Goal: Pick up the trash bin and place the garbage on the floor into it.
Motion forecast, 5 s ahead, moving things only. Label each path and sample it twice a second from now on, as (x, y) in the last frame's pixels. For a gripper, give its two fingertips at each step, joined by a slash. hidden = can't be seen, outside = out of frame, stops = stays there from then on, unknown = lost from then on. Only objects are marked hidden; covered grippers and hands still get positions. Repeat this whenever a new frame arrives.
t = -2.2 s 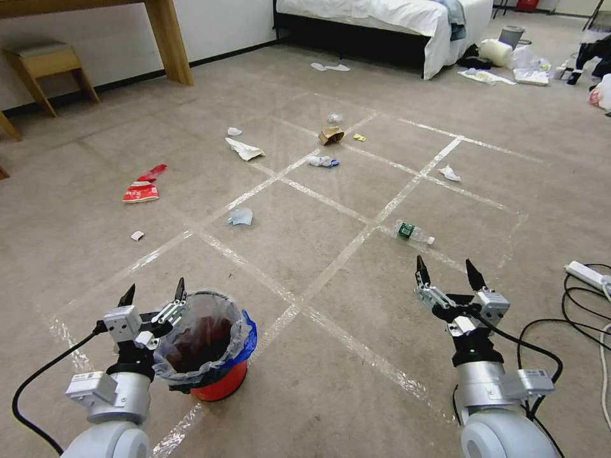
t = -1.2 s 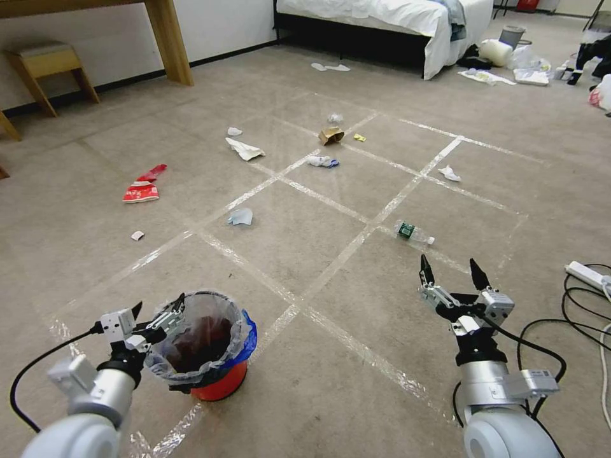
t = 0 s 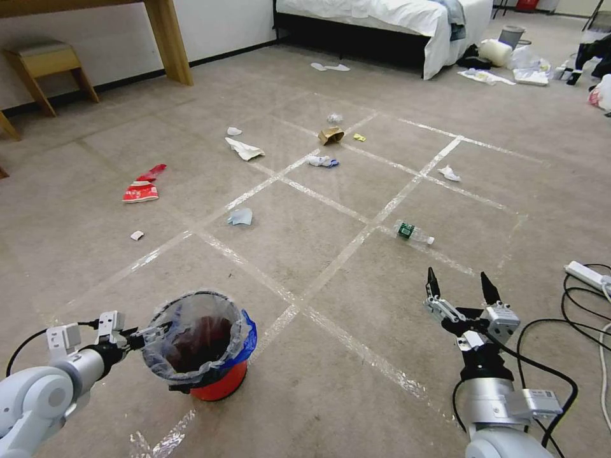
red trash bin with liner: (201, 345) (201, 345) (203, 345) (203, 346) (198, 339) (197, 340) (200, 345) (196, 343) (193, 342) (191, 339) (189, 336)
plastic bottle with green label: (412, 233) (412, 233) (412, 233) (412, 233) (412, 233) (412, 233) (412, 233) (412, 233) (416, 243) (425, 269) (436, 299)
crumpled white and blue wrapper: (323, 161) (323, 161) (323, 161) (323, 161) (323, 161) (323, 161) (323, 161) (323, 162) (323, 167) (323, 181) (324, 197)
robot's left gripper: (136, 331)/(171, 324) (135, 340)/(169, 331) (149, 339)/(172, 333) (161, 337)/(165, 336) (158, 324)/(158, 324) (142, 325)/(143, 324) (154, 339)/(155, 338) (150, 338)/(150, 338) (146, 337)/(147, 337) (145, 334)/(146, 334) (142, 333)/(143, 333)
robot's right gripper: (484, 276)/(432, 270) (482, 270)/(431, 265) (479, 270)/(430, 265) (479, 270)/(430, 264) (480, 270)/(431, 265) (481, 265)/(434, 257) (483, 257)/(436, 249) stops

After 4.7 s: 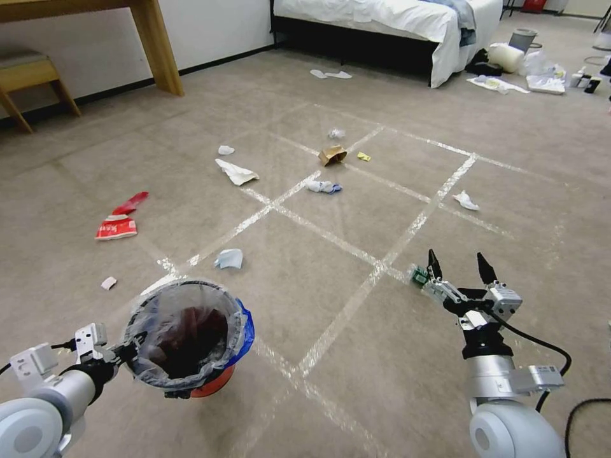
plastic bottle with green label: (429, 280) (441, 312) (455, 348) (464, 368) (464, 368) (465, 370) (468, 376) (471, 383) stops
crumpled white and blue wrapper: (324, 187) (324, 204) (326, 221) (327, 232) (327, 232) (328, 232) (328, 235) stops
robot's right gripper: (481, 256)/(433, 252) (482, 258)/(433, 254) (482, 258)/(433, 254) (481, 257)/(432, 254) (488, 256)/(438, 253) (501, 257)/(449, 253) (500, 255)/(449, 250) (502, 255)/(452, 249) (510, 308)/(483, 277) (488, 379)/(482, 339) (479, 403)/(473, 365)

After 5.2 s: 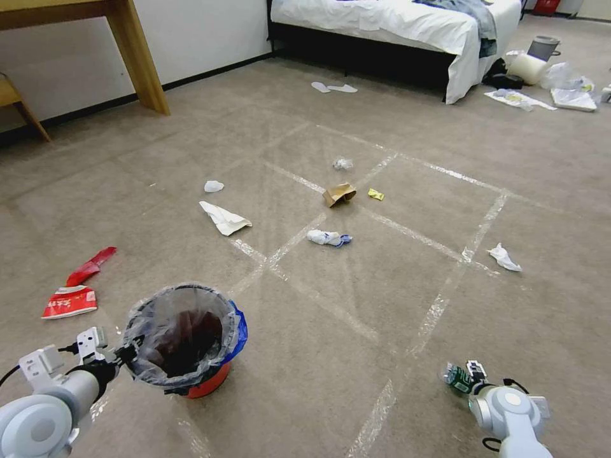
red trash bin with liner: (185, 340) (187, 342) (191, 338) (194, 328) (195, 325) (193, 324) (191, 323) (188, 323) (187, 326) (184, 327) (179, 328)
plastic bottle with green label: (472, 385) (475, 385) (483, 314) (369, 216) (237, 244) (214, 263) (191, 281) (185, 306) (188, 342) (186, 348) (182, 349)
robot's left gripper: (141, 337)/(142, 337) (142, 340)/(142, 339) (143, 339)/(143, 339) (151, 324)/(152, 323) (151, 323)/(152, 323) (147, 321)/(148, 321) (146, 321)/(147, 321) (144, 321)/(145, 321) (142, 324)/(143, 324) (140, 326)/(140, 325) (136, 326)/(137, 326)
robot's right gripper: (477, 401)/(471, 366) (473, 392)/(470, 377) (483, 359)/(481, 353) (347, 222)/(342, 222) (241, 248)/(236, 253) (203, 267)/(198, 274) (187, 286)/(181, 295) (199, 276)/(178, 307) (217, 222)/(180, 254) (394, 153)/(350, 167) (526, 190)/(464, 194)

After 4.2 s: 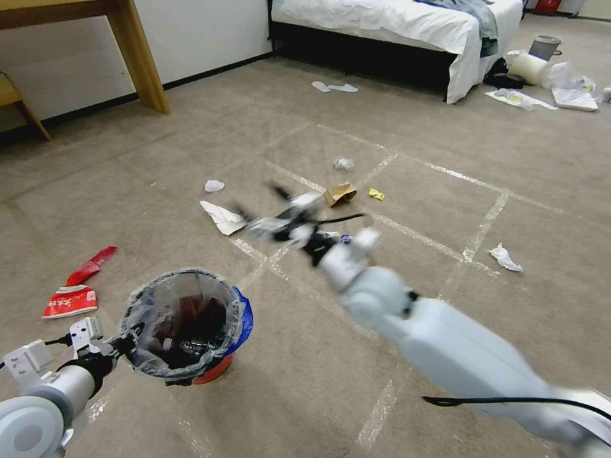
red trash bin with liner: (187, 326) (182, 328) (178, 329) (173, 330) (173, 331) (173, 330) (171, 329) (169, 329) stops
plastic bottle with green label: (189, 347) (185, 349) (180, 350) (176, 351) (176, 352) (176, 351) (175, 350) (172, 350) stops
crumpled white and blue wrapper: (328, 239) (328, 239) (328, 239) (328, 239) (330, 250) (333, 271) (335, 292) (338, 314) (342, 338) (345, 360) (345, 369)
robot's left gripper: (141, 325)/(141, 325) (140, 326)/(141, 325) (132, 328)/(132, 327) (123, 331)/(124, 331) (124, 331)/(124, 330) (126, 330)/(127, 330) (126, 330)/(126, 329) (126, 329)/(126, 328) (119, 332)/(120, 331) stops
robot's right gripper: (287, 175)/(249, 193) (454, 150)/(402, 164) (535, 206)/(471, 206) (545, 216)/(479, 217) (538, 219)/(472, 220) (537, 219)/(472, 220) (536, 220)/(471, 220) (529, 220)/(465, 222) (530, 220)/(466, 221) (525, 220)/(462, 222) (520, 219)/(459, 221)

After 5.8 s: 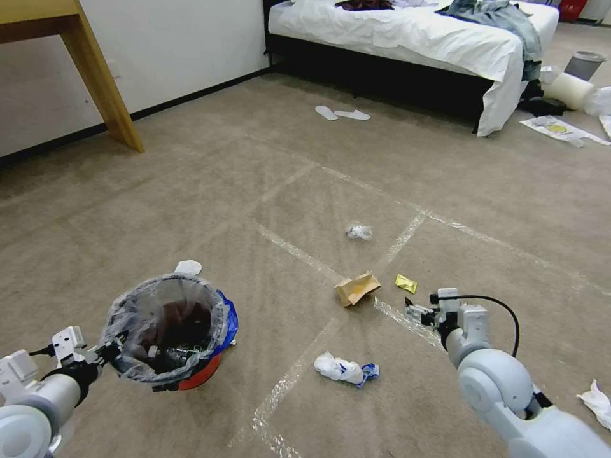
red trash bin with liner: (170, 332) (179, 332) (175, 335) (170, 337) (166, 338) (167, 339) (170, 338) (184, 337) (196, 332) stops
plastic bottle with green label: (175, 355) (183, 354) (181, 358) (176, 361) (171, 363) (172, 363) (175, 362) (189, 359) (199, 354) (201, 353) (200, 349)
crumpled white and blue wrapper: (345, 370) (345, 370) (345, 370) (345, 370) (345, 370) (343, 364) (344, 336) (346, 273) (292, 206) (185, 201) (141, 268)
robot's left gripper: (128, 332)/(128, 332) (135, 332)/(136, 332) (132, 336)/(133, 336) (123, 344)/(124, 344) (119, 343)/(120, 343) (120, 344)/(121, 344) (125, 342)/(125, 342) (142, 337)/(143, 337) (151, 331)/(152, 331) (154, 331)/(154, 331) (154, 326)/(154, 326)
robot's right gripper: (445, 294)/(406, 303) (404, 331)/(397, 372) (374, 339)/(366, 376) (354, 349)/(346, 380) (350, 360)/(346, 378) (348, 366)/(348, 367) (350, 335)/(350, 335) (349, 266)/(349, 266) (291, 214)/(291, 214) (186, 223)/(186, 223) (154, 283)/(154, 283)

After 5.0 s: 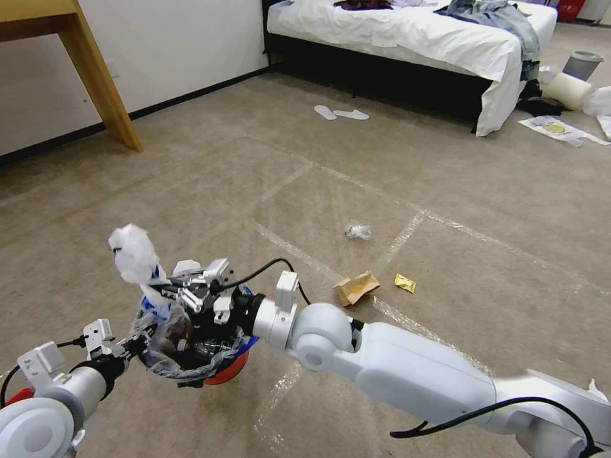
red trash bin with liner: (196, 329) (194, 329) (193, 328) (193, 329) (193, 329) (192, 330) (190, 330) (188, 330) (183, 328) stops
plastic bottle with green label: (200, 349) hidden hidden hidden hidden hidden hidden (194, 353) (189, 350) stops
crumpled white and blue wrapper: (141, 268) (154, 283) (167, 298) (179, 318) (189, 340) (194, 350) (194, 351) (193, 352) (187, 349) stops
robot's left gripper: (154, 326)/(154, 326) (150, 326)/(150, 326) (148, 328)/(149, 327) (148, 328)/(149, 328) (148, 329)/(148, 329) (148, 329)/(148, 329) (146, 330)/(146, 330) (144, 331)/(144, 331) (136, 331)/(136, 330) stops
robot's right gripper: (154, 283)/(154, 283) (172, 304)/(172, 304) (182, 310)/(181, 310) (183, 311)/(176, 319) (193, 302)/(168, 333) (200, 296)/(169, 336) (193, 251)/(155, 287) (264, 163)/(226, 188) (487, 153)/(427, 163) (521, 228)/(456, 228) (509, 231)/(447, 232)

